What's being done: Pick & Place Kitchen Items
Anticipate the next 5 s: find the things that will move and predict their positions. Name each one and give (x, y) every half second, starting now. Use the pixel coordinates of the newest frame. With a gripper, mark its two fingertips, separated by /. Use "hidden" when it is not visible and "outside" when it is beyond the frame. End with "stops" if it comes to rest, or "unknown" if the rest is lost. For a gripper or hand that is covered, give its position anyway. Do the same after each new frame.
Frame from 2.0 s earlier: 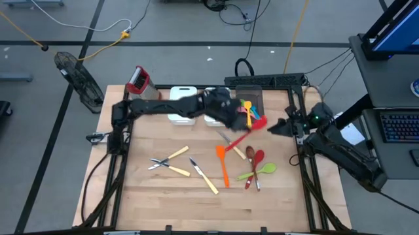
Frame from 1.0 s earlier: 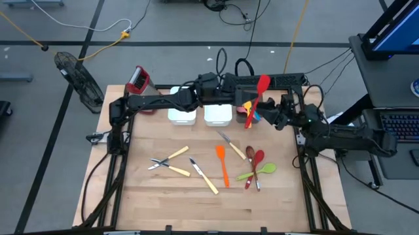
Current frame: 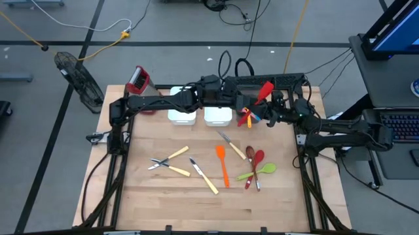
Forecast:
red spatula: (257, 102) (255, 110) (255, 100) (253, 106) stops
robot's left gripper: (257, 98)/(257, 98) (248, 89)/(249, 90) (246, 97)/(247, 99) (246, 98)/(247, 100) (244, 92)/(245, 94) (243, 91)/(244, 93) (243, 91)/(244, 93) (243, 91)/(244, 93) (243, 96)/(244, 97) (240, 106)/(240, 107) (240, 109)/(240, 111)
robot's right gripper: (246, 105)/(246, 105) (247, 113)/(247, 113) (247, 102)/(247, 102) (245, 111)/(245, 112) (246, 107)/(247, 111) (246, 101)/(247, 105) (248, 103)/(248, 106) (253, 102)/(253, 104) (256, 103)/(256, 104) (257, 97)/(257, 97) (261, 90)/(260, 90)

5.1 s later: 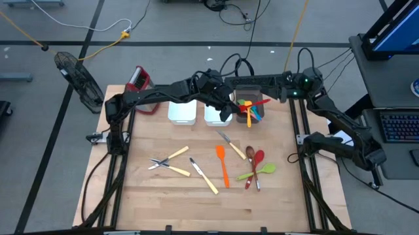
red spatula: (252, 105) (252, 105) (252, 105) (253, 105) (253, 104) (254, 104) (253, 104) (253, 105) (253, 105) (254, 101) (256, 93)
robot's left gripper: (240, 109)/(240, 111) (239, 106)/(240, 107) (238, 105)/(239, 107) (230, 97)/(230, 99) (219, 92)/(219, 94) (217, 93)/(218, 95) (218, 93)/(218, 96) (219, 96)/(219, 99) stops
robot's right gripper: (260, 90)/(260, 90) (260, 91)/(260, 88) (259, 98)/(263, 93) (263, 100)/(268, 97) (261, 103)/(265, 102) (262, 100)/(265, 99) (267, 98)/(272, 98) (263, 97)/(268, 97) (257, 99)/(261, 99) (259, 96)/(260, 96) (262, 88)/(263, 88)

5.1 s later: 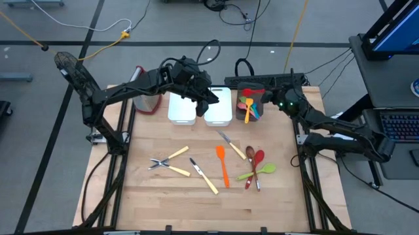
red spatula: (257, 91) (258, 93) (255, 98) (253, 102) stops
robot's left gripper: (218, 98)/(219, 100) (218, 98)/(219, 100) (219, 99)/(219, 102) (218, 99)/(219, 102) (216, 116)/(216, 119) (225, 131)/(226, 134) (236, 156)/(237, 158) (225, 158)/(226, 158) (230, 160)/(232, 161) (231, 160)/(234, 161) (222, 160)/(231, 162)
robot's right gripper: (265, 86)/(266, 86) (263, 87)/(264, 86) (256, 91)/(258, 91) (258, 89)/(265, 87) (261, 99)/(264, 96) (266, 110)/(266, 110) (276, 119)/(276, 119) stops

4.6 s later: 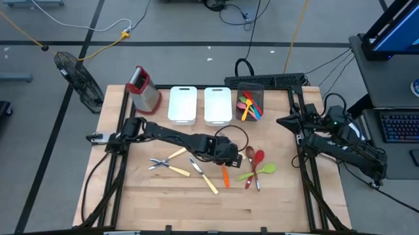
robot's left gripper: (228, 160)/(233, 161) (221, 159)/(230, 161) (216, 164)/(224, 166) (215, 162)/(215, 162) (211, 153)/(211, 153) (214, 156)/(215, 156) (230, 171)/(231, 171) (224, 176)/(233, 178) (223, 181)/(230, 183) (221, 184)/(225, 185) (219, 180)/(220, 180)

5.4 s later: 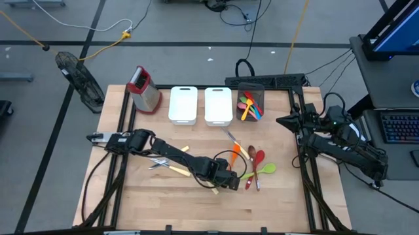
orange spatula: (232, 162) (232, 162) (231, 163) (230, 162) (230, 155) (244, 135) (253, 120) (255, 113) (256, 106) (260, 102) (263, 98)
robot's left gripper: (221, 181)/(221, 181) (221, 180)/(221, 181) (221, 181)/(221, 181) (222, 180)/(222, 180) (225, 176)/(225, 176) (242, 159)/(242, 159) (253, 138)/(253, 138) (255, 127)/(255, 127) (257, 125)/(257, 125) (256, 121)/(256, 121) (256, 120)/(256, 120)
robot's right gripper: (276, 120)/(275, 120) (276, 120)/(275, 120) (276, 120)/(275, 120) (275, 120)/(275, 120) (275, 120)/(275, 120) (271, 123)/(271, 122) (267, 121)/(266, 120) (263, 117)/(264, 113) (256, 114)/(257, 110) (255, 114)/(257, 110) (256, 111)/(256, 110)

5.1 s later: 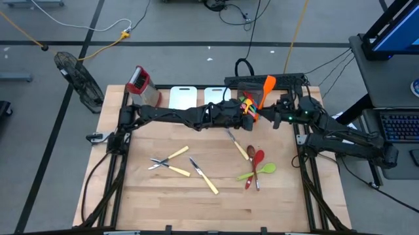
orange spatula: (264, 97) (263, 98) (261, 105) (257, 108) (254, 105) (252, 101) (250, 101) (249, 100) (249, 102) (248, 104) (246, 104)
robot's left gripper: (255, 119)/(255, 119) (256, 121)/(257, 122) (249, 127)/(251, 129) (245, 132)/(247, 134) (243, 126)/(245, 130) (235, 113)/(236, 116) (233, 113)/(235, 117) (233, 114)/(234, 118) (233, 118)/(235, 122) (234, 123)/(236, 127) (234, 138)/(235, 141)
robot's right gripper: (256, 110)/(256, 109) (256, 110)/(256, 110) (258, 116)/(258, 116) (255, 113)/(255, 113) (253, 107)/(253, 108) (250, 102)/(250, 104) (250, 102)/(250, 104) (249, 99)/(250, 102) (250, 98)/(251, 105) (259, 97)/(259, 102) (272, 110)/(269, 112)

